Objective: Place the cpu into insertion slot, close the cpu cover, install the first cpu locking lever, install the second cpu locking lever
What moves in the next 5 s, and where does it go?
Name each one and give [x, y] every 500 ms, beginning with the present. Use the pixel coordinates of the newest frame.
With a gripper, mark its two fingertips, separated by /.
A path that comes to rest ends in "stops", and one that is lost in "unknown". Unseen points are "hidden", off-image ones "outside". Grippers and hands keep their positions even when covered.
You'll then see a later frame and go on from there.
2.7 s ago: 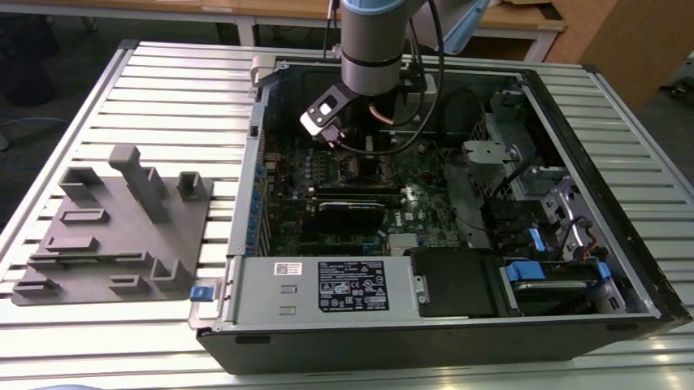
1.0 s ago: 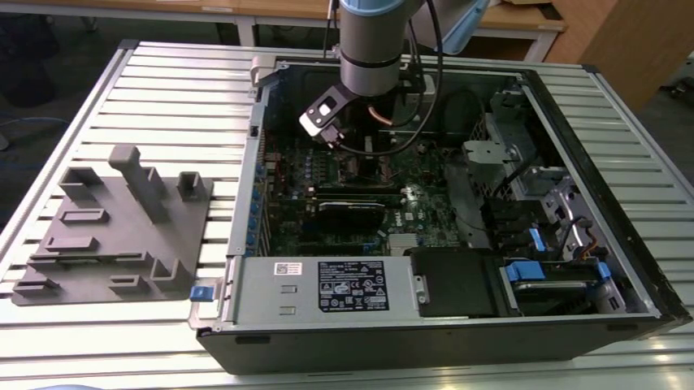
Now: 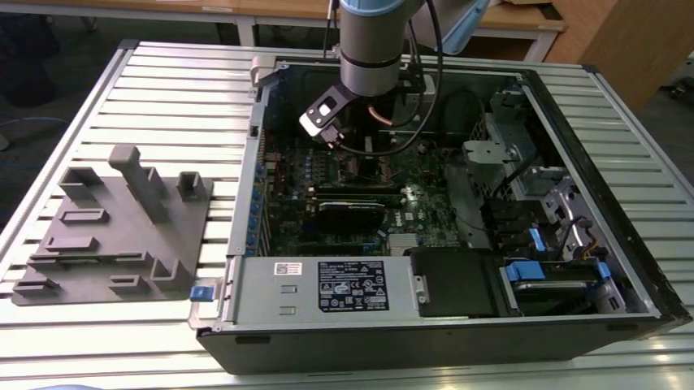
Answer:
gripper: [366, 187]/[364, 167] [366, 187]/[364, 167] [366, 188]/[364, 165] [366, 187]/[364, 164] [367, 183]/[365, 160] [368, 180]/[365, 157] [368, 179]/[365, 156] [367, 178]/[365, 159] [367, 175]/[366, 163] [366, 170]/[366, 168] [366, 169]/[366, 169]

